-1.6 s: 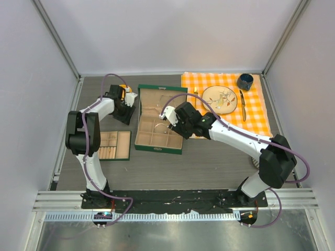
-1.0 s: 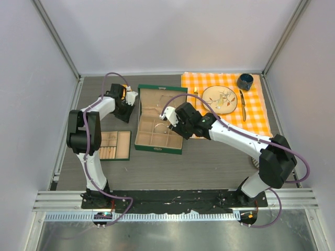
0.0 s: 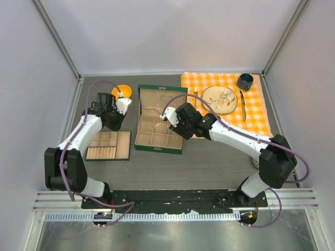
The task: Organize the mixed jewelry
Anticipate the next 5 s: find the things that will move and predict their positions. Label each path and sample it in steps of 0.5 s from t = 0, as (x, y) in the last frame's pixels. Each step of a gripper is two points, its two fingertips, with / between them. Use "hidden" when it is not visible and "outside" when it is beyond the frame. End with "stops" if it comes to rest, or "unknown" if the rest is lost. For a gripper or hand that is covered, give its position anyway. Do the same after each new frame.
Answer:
robot's left gripper: (118, 127)/(120, 128) (111, 137)/(112, 138) (112, 142)/(114, 143) (113, 141)/(115, 143) (111, 140)/(115, 142) (102, 132)/(110, 135) (85, 135)/(94, 136) (79, 141)/(88, 140) (80, 144)/(89, 143) stops
robot's right gripper: (182, 134)/(184, 129) (181, 134)/(184, 129) (182, 134)/(184, 129) (182, 135)/(184, 130) (182, 135)/(184, 130) (167, 137)/(168, 132) (141, 153)/(141, 145) (128, 159)/(129, 148) (121, 160)/(122, 149) (122, 163)/(123, 153) (122, 161)/(123, 157)

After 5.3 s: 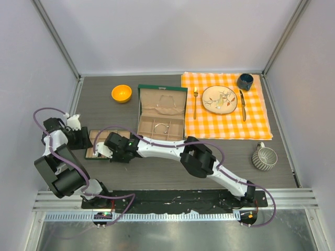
beige compartment tray with green rim: (108, 145) (108, 146) (108, 146) (106, 141) (117, 134) (139, 129) (161, 125) (161, 129) stops
robot's left gripper: (83, 147)/(92, 146) (84, 148)/(93, 147) (77, 138)/(85, 136) (69, 129)/(79, 127) (69, 127)/(78, 125) (75, 127)/(85, 125) (92, 122)/(102, 122) (97, 120)/(107, 121) stops
robot's right gripper: (121, 160)/(121, 160) (122, 161)/(122, 161) (122, 161)/(122, 161) (121, 157)/(121, 157) (128, 151)/(128, 151) (156, 146)/(156, 146) (174, 143)/(174, 143) (175, 146)/(175, 146) (174, 147)/(174, 147) stops

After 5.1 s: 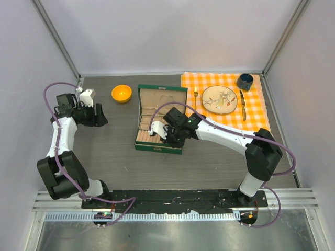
green hinged jewelry box: (161, 119) (161, 119) (161, 119) (161, 119) (161, 119) (161, 119) (161, 119) (161, 120) (160, 124) (159, 133) (159, 133)
robot's left gripper: (98, 120)/(108, 121) (98, 120)/(108, 121) (98, 120)/(108, 121) (98, 120)/(108, 121) (100, 121)/(110, 122) (113, 120)/(124, 122) (113, 119)/(126, 122) (113, 119)/(125, 122) (113, 120)/(125, 123) (112, 122)/(125, 125) (136, 123)/(148, 133)
robot's right gripper: (172, 146)/(172, 146) (173, 146)/(173, 146) (173, 146)/(173, 146) (172, 147)/(172, 144) (171, 145)/(172, 139) (180, 130)/(187, 116) (187, 109)/(198, 98) (178, 107)/(188, 97) (176, 114)/(184, 103) (183, 133)/(189, 118) (188, 140)/(196, 126)

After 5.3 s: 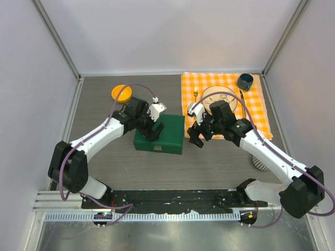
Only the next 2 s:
robot's left gripper: (148, 126)/(159, 138) (150, 125)/(160, 138) (128, 109)/(143, 119) (102, 91)/(121, 93) (98, 84)/(118, 85)
robot's right gripper: (190, 141)/(199, 127) (192, 142)/(202, 128) (206, 120)/(220, 110) (224, 89)/(243, 86) (228, 74)/(250, 72)

